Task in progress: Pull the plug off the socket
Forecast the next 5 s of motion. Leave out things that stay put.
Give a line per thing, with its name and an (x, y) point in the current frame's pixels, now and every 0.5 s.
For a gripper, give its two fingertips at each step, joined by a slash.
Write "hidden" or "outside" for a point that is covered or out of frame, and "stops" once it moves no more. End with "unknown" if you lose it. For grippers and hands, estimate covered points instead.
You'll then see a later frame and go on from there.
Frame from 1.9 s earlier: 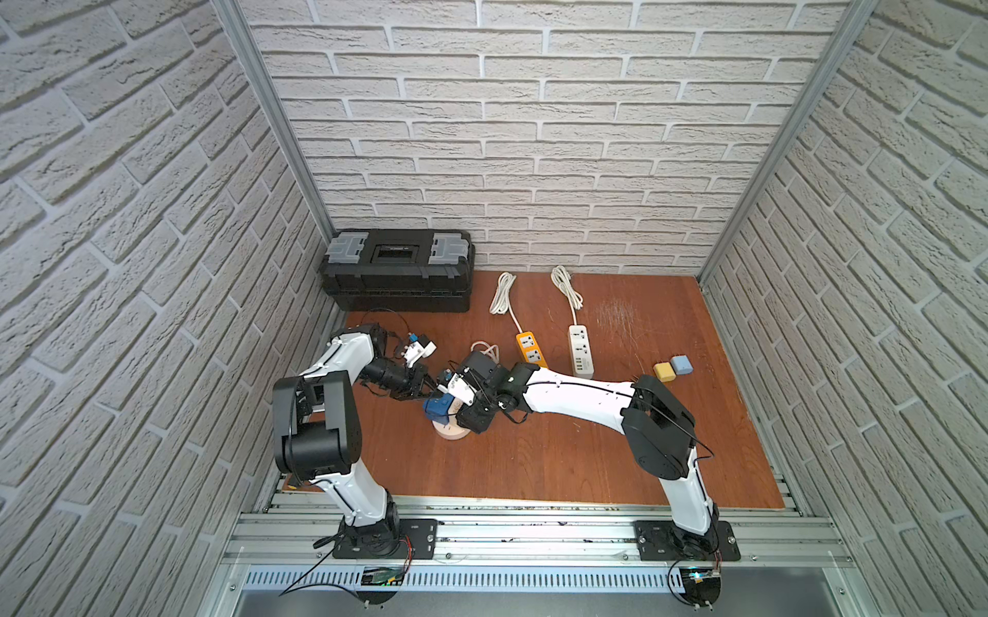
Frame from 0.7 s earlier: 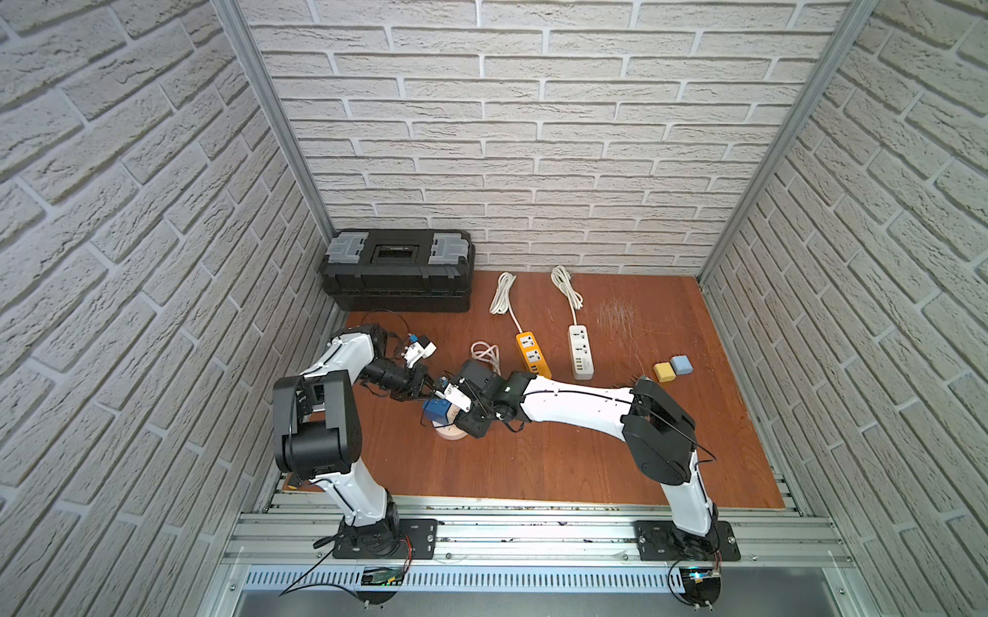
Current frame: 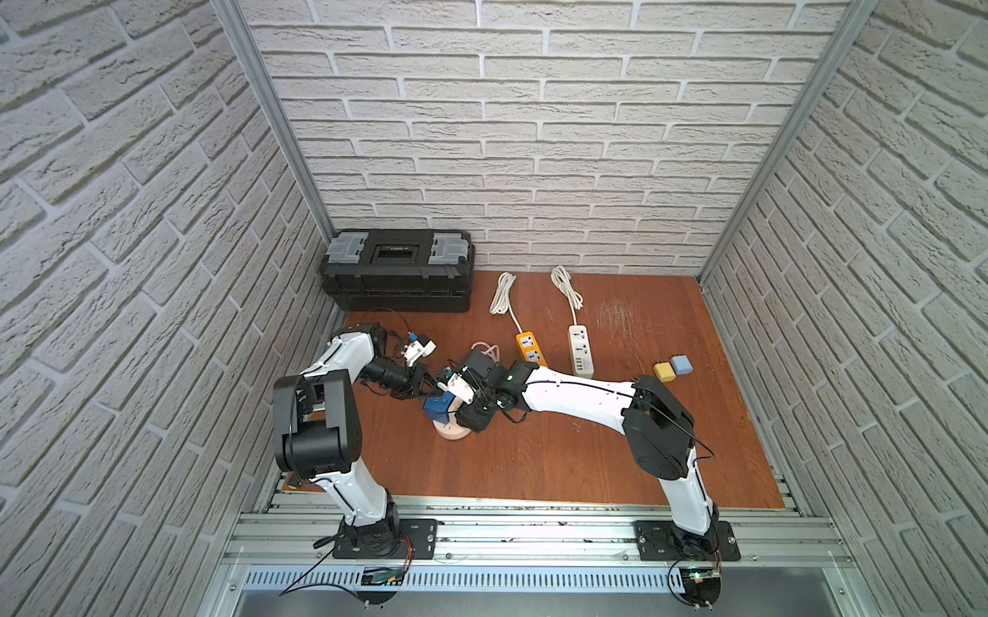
peach cube plug adapter: (460, 407) (459, 415) (460, 411) (459, 413) (460, 410) (459, 414) (464, 397) (476, 379) (602, 338) (634, 342) (630, 340)
robot's right gripper: (461, 419)/(473, 402) (460, 425)/(471, 405) (461, 421)/(473, 403) (460, 425)/(471, 405) (462, 421)/(474, 403) (460, 425)/(471, 405) (461, 410)/(474, 391) (476, 391)/(492, 374) (595, 340)/(614, 346) (631, 337)/(643, 353) (625, 334)/(635, 349)

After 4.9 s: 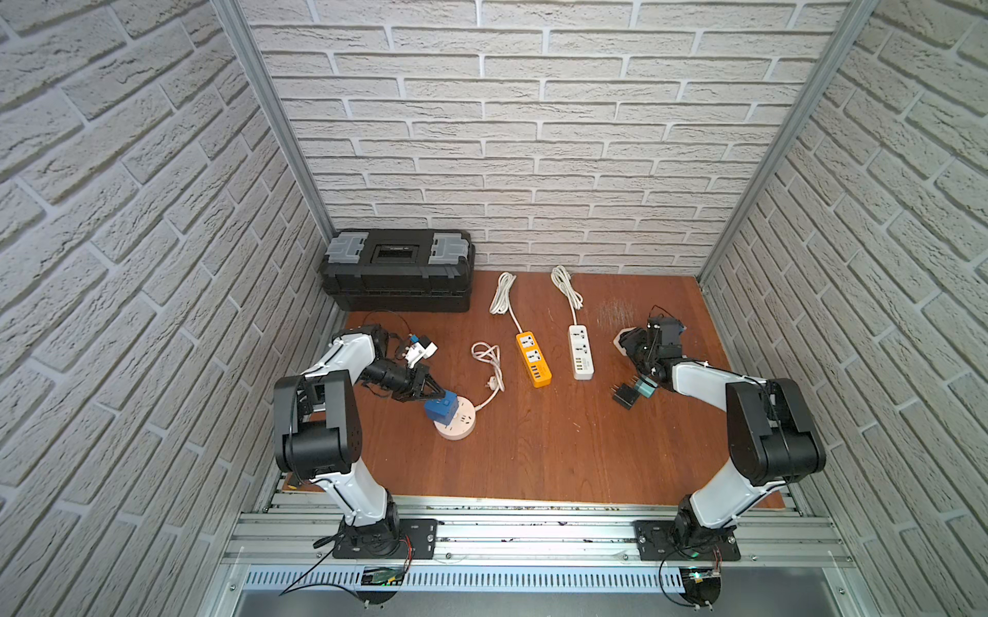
peach cube plug adapter: (627, 341) (645, 338) (662, 347) stops
robot's left gripper: (443, 396)/(444, 396) (443, 396)/(444, 396) (443, 396)/(444, 396) (444, 396)/(444, 396) (444, 396)/(444, 396) (444, 396)/(444, 396) (443, 396)/(444, 395) (417, 388)/(428, 388) (412, 384)/(430, 391) (429, 395)/(441, 419) (435, 391)/(437, 425)
robot's right gripper: (624, 335)/(634, 350) (643, 330)/(650, 346) (654, 330)/(660, 347) (654, 324)/(661, 344) (649, 315)/(660, 342) (635, 309)/(649, 335) (584, 322)/(611, 334) (498, 374)/(522, 359) (482, 403)/(482, 403) (469, 418)/(469, 418) (468, 425)/(468, 425)

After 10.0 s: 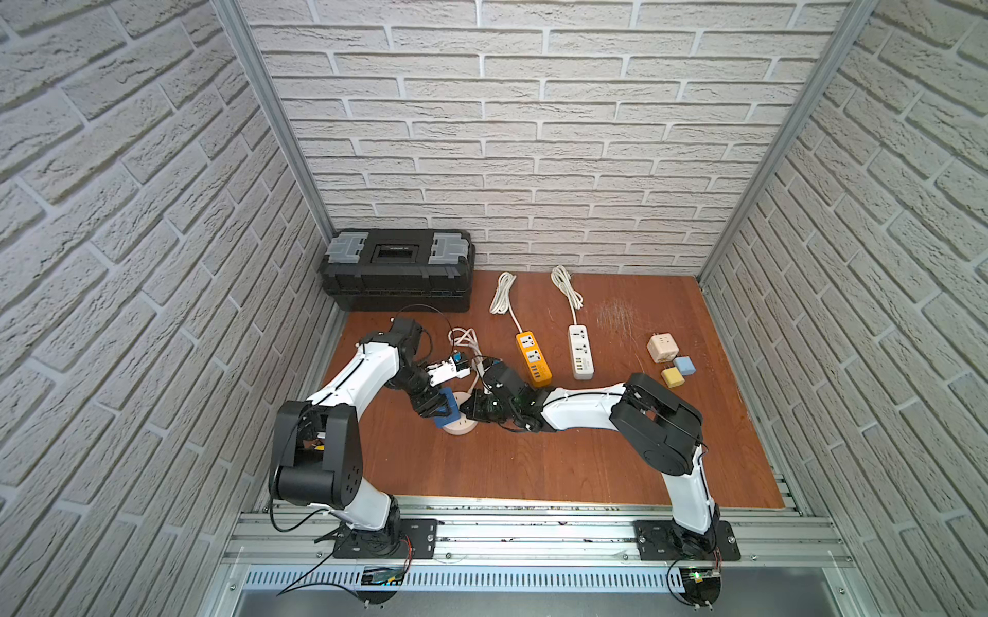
blue cube plug adapter: (445, 409) (445, 412) (444, 409) (444, 407) (443, 404) (441, 396) (440, 387) (448, 383) (455, 378) (471, 390) (477, 400)
robot's left gripper: (440, 396)/(449, 414) (441, 398)/(450, 418) (440, 398)/(449, 419) (440, 396)/(449, 414) (439, 398)/(448, 421) (436, 394)/(447, 410) (439, 391)/(449, 412) (433, 378)/(446, 395) (437, 367)/(451, 379) (462, 380)/(473, 390) (471, 389)/(479, 398)
robot's right gripper: (464, 412)/(464, 412) (465, 411)/(465, 411) (465, 411)/(465, 411) (465, 410)/(465, 410) (463, 411)/(463, 411) (464, 411)/(464, 411) (464, 411)/(464, 411) (466, 409)/(466, 409) (471, 392)/(488, 387) (497, 412)/(522, 390) (480, 425)/(505, 393)

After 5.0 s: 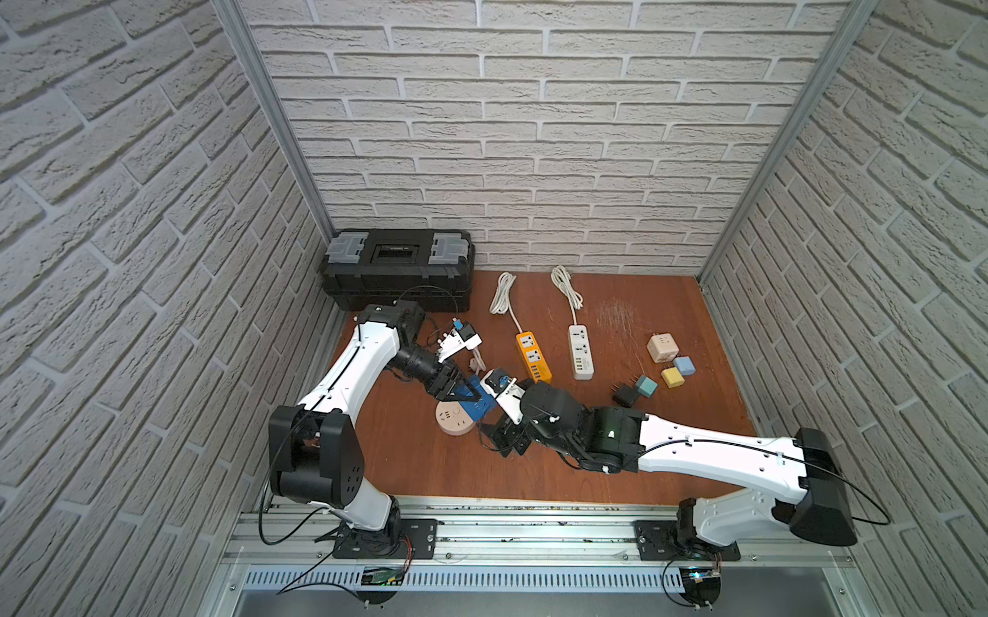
blue cube plug adapter: (477, 400) (476, 400) (474, 400) hidden hidden hidden (619, 349) stops
robot's left gripper: (471, 389)/(479, 398) (473, 391)/(480, 400) (473, 392)/(481, 399) (470, 384)/(482, 399) (447, 357)/(469, 373) (421, 365)/(453, 377) (421, 384)/(451, 395) stops
robot's right gripper: (480, 425)/(505, 393) (464, 418)/(492, 389) (469, 409)/(488, 390) (472, 408)/(493, 389) (512, 400)/(534, 386) (583, 359)/(607, 358) (612, 351)/(635, 355) (612, 341)/(633, 345) (610, 340)/(631, 343) (613, 334)/(644, 340) (611, 363)/(649, 364)

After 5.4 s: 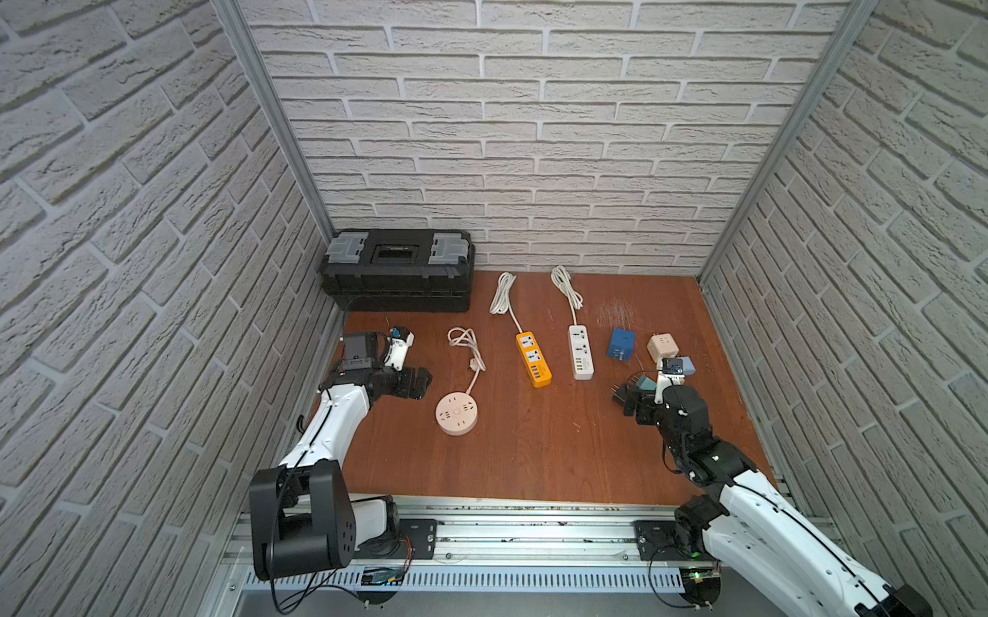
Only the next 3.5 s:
robot's left gripper: (398, 373)/(431, 377) (390, 365)/(424, 366) (387, 365)/(420, 364) stops
robot's right gripper: (626, 384)/(666, 386) (631, 375)/(672, 376) (631, 379)/(673, 379) (631, 377)/(670, 374) (632, 368)/(669, 367) (627, 357)/(663, 356) stops

